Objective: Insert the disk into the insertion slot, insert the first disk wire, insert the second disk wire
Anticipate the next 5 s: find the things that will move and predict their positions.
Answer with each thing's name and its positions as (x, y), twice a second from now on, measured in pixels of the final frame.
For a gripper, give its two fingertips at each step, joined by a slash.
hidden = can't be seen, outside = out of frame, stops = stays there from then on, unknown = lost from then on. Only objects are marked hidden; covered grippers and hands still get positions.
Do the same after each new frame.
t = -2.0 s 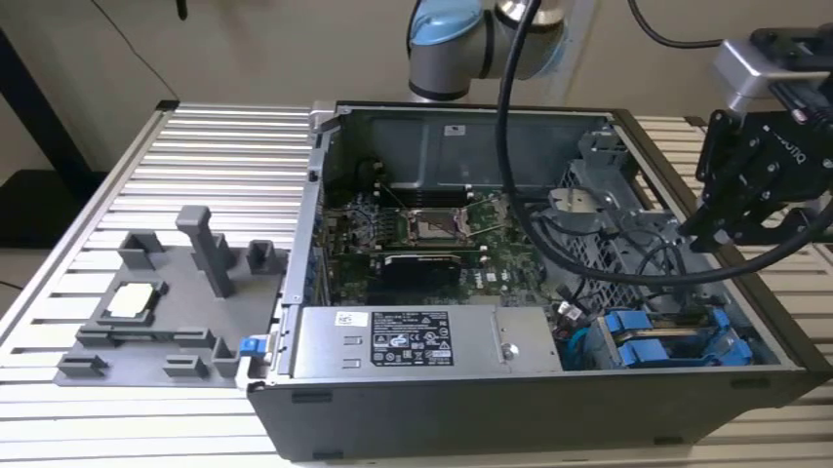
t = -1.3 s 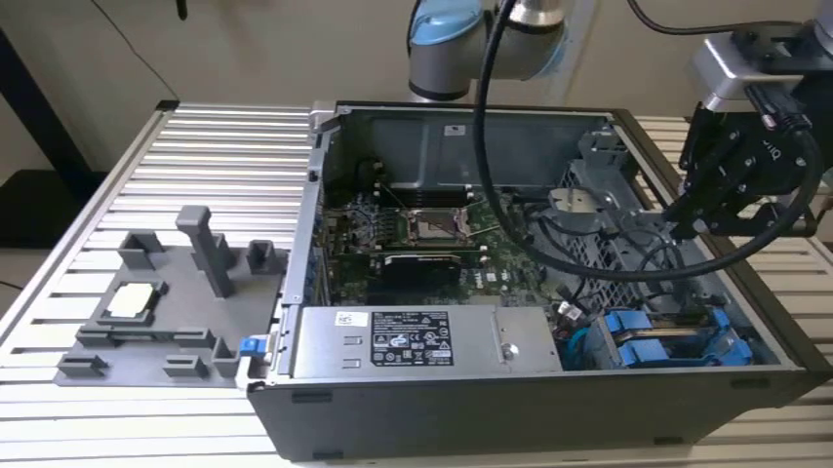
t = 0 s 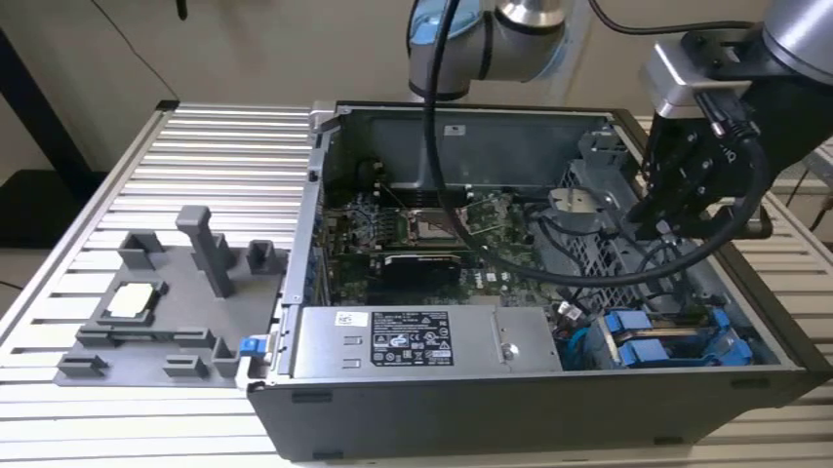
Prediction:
gripper: (639, 218)/(646, 233) (624, 219)/(631, 235) (612, 221)/(619, 237) (605, 224)/(611, 240) (604, 224)/(610, 239) (602, 223)/(609, 238) (602, 223)/(609, 238) (603, 225)/(607, 236) (603, 228)/(606, 234) (603, 229)/(606, 234) (608, 241)/(611, 246)

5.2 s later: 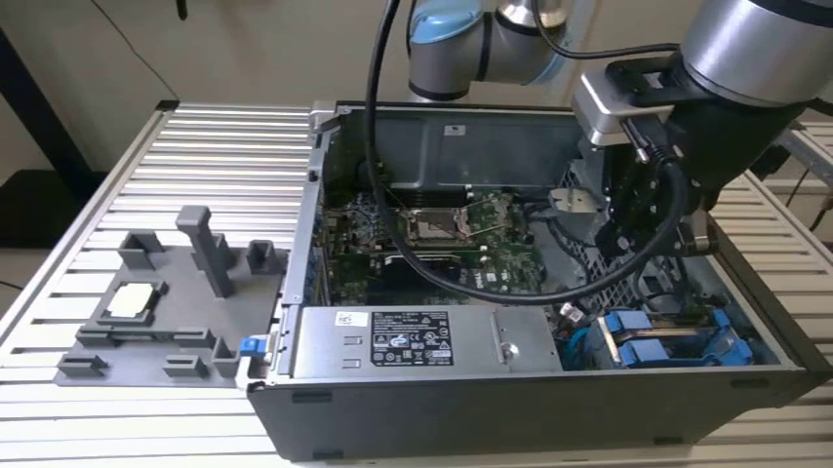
black disk wire: (586, 239) (592, 247) (601, 252) (610, 255) (614, 257) (618, 260) (623, 262) (627, 265) stops
gripper: (611, 247)/(614, 252) (619, 261)/(623, 266) (632, 264)/(635, 269) (644, 265)/(647, 271) (644, 266)/(647, 271) (647, 269)/(651, 274) (656, 279)/(660, 284) (664, 290)/(668, 296) stops

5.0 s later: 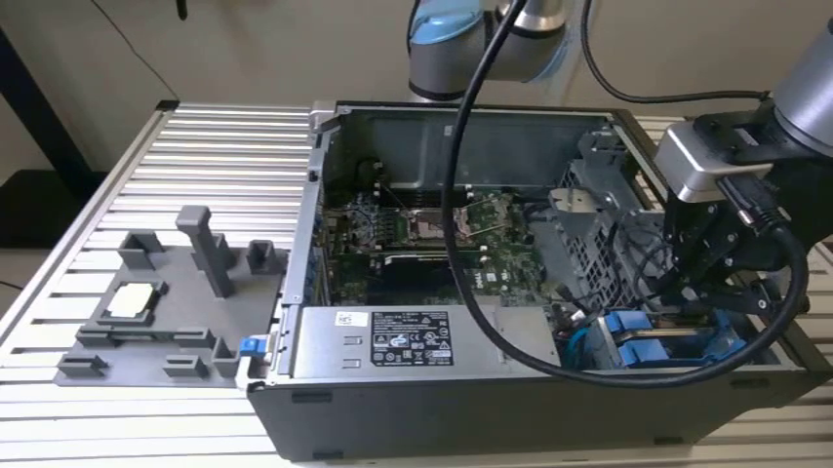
gripper: (669, 290)/(673, 296) (669, 293)/(673, 299) (672, 295)/(675, 301) (673, 296)/(676, 302) (672, 299)/(675, 305) (671, 302)/(674, 308) (670, 304)/(673, 310) (668, 307)/(671, 313) (667, 306)/(671, 314) (672, 296)/(679, 309) (685, 280)/(692, 295)

